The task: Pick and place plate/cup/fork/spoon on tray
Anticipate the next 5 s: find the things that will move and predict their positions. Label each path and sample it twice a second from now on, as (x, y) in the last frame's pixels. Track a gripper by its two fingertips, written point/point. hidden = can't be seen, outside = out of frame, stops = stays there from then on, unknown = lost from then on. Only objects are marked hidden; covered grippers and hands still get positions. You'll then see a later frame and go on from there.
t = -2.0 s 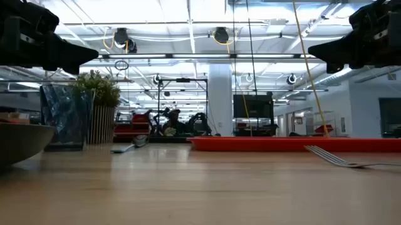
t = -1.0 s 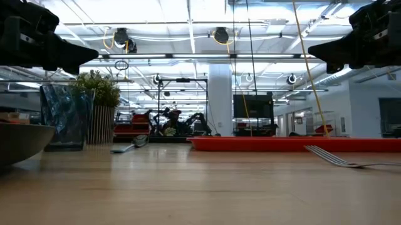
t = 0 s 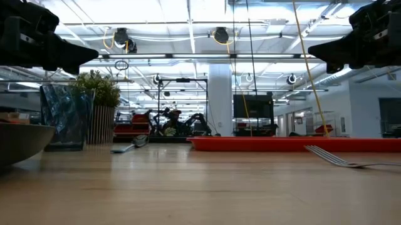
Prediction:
robot's left gripper: (98, 55)/(97, 54) (98, 55)/(97, 54) (98, 55)/(97, 54) (98, 55)/(97, 54) (98, 51)/(97, 50) (98, 40)/(97, 38) (97, 11)/(96, 9) (97, 26)/(96, 24) (81, 60)/(75, 56) (72, 83)/(55, 81) (71, 93)/(58, 94)
robot's right gripper: (312, 54)/(312, 54) (312, 54)/(312, 54) (312, 44)/(312, 44) outside outside (271, 5)/(271, 5) (261, 43)/(261, 43) (265, 56)/(265, 56) (266, 57)/(266, 57) (269, 61)/(269, 61) (277, 58)/(277, 58)

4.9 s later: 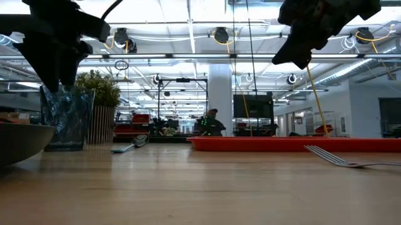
blue textured glass cup: (66, 117) (73, 117) (96, 96) (147, 44) (189, 37) (209, 57) (211, 97) (213, 112) (215, 120) stops
robot's left gripper: (71, 93)/(56, 93) (67, 94)/(64, 94) (87, 67)/(86, 67) (143, 15)/(142, 15) (182, 21)/(182, 21) (200, 48)/(200, 49) (203, 88)/(202, 88) (205, 100)/(205, 100) (208, 103)/(206, 104) (203, 103)/(201, 104) (190, 74)/(190, 74)
robot's right gripper: (276, 59)/(276, 59) (279, 50)/(279, 50) (277, 47)/(277, 47) (277, 48)/(277, 48) (286, 58)/(286, 58) (286, 58)/(286, 58) (293, 65)/(293, 65) (293, 65)/(293, 65) (293, 65)/(293, 65) (293, 65)/(293, 65) (250, 66)/(250, 66)

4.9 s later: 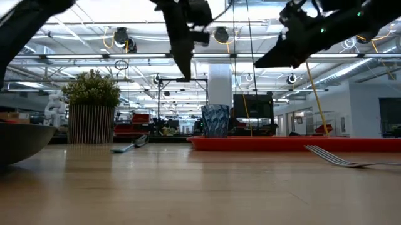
robot's left gripper: (189, 79)/(189, 79) (173, 71)/(174, 71) (155, 64)/(156, 63) (155, 63)/(157, 62) (155, 63)/(156, 62) (155, 63)/(156, 62) (159, 59)/(161, 58) (159, 59)/(160, 58) (154, 42)/(156, 39) outside outside
robot's right gripper: (257, 65)/(257, 65) (227, 88)/(227, 88) (217, 120)/(217, 120) (225, 128)/(225, 128) (224, 128)/(224, 128) (239, 137)/(239, 137) (233, 128)/(233, 128) (229, 128)/(229, 128) (247, 107)/(247, 107) (260, 79)/(260, 79) (273, 69)/(273, 69)

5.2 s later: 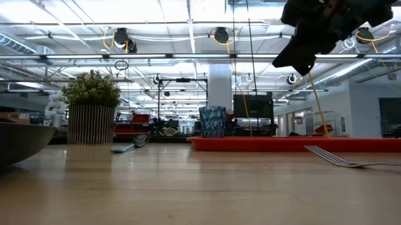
dark round plate: (11, 143) (15, 140) (18, 144) (23, 144) (28, 145) (33, 145) (85, 91) (120, 70) (143, 71) (165, 72) (182, 77)
robot's left gripper: outside outside outside outside outside outside outside (90, 60)/(89, 60) (111, 67)/(111, 68) (116, 67)/(115, 68) (143, 53)/(133, 61)
robot's right gripper: (277, 60)/(277, 60) (284, 28)/(284, 28) (285, 21)/(285, 21) (285, 21)/(285, 21) (285, 21)/(285, 21) outside outside (237, 24)/(226, 24) (226, 68)/(217, 61) (225, 85)/(221, 81) (226, 86)/(226, 86)

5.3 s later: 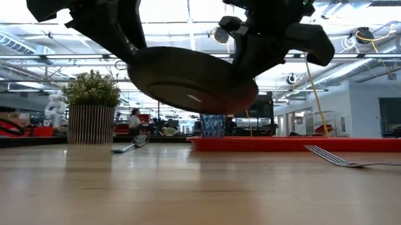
dark round plate: (192, 81) (223, 84) (254, 87) (275, 103) (279, 122) (272, 130) (266, 134) (262, 136) stops
robot's left gripper: (145, 50)/(133, 62) (134, 44)/(128, 52) (131, 44)/(131, 53) (125, 59)/(124, 71) (128, 63)/(128, 75) (131, 64)/(132, 76) (133, 64)/(134, 75) (133, 64)/(134, 75) (135, 64)/(136, 75) (149, 69)/(147, 80) (173, 66)/(175, 74)
robot's right gripper: (237, 82)/(237, 82) (274, 72)/(274, 72) (298, 78)/(298, 78) (303, 92)/(303, 92) (305, 119)/(304, 119) (294, 125)/(293, 125) (288, 126)/(287, 125) (286, 126)/(283, 124) (284, 110)/(282, 109) (290, 76)/(291, 80) (315, 46)/(314, 57)

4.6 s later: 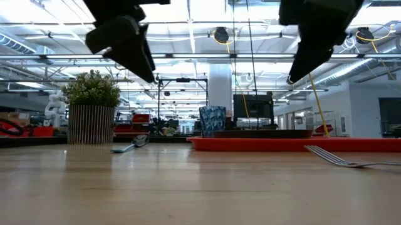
metal fork with orange handle: (383, 162) (383, 162) (383, 162) (383, 162) (382, 161) (380, 160) (370, 149) (353, 109) (338, 80) (334, 89) (330, 98)
robot's left gripper: (155, 70)/(154, 81) (177, 64)/(179, 70) (199, 44)/(206, 41) (194, 36)/(201, 28) (192, 33)/(199, 23) (193, 34)/(199, 26) (195, 42)/(201, 40) (189, 58)/(193, 61) (183, 53)/(187, 57) (184, 51)/(186, 56) (184, 56)/(186, 63)
robot's right gripper: (294, 72)/(295, 77) (324, 46)/(322, 59) (395, 78)/(383, 92) outside outside outside (380, 138)/(379, 138) (343, 102)/(343, 102) (315, 71)/(316, 71) (311, 73)/(312, 73) (317, 95)/(319, 94)

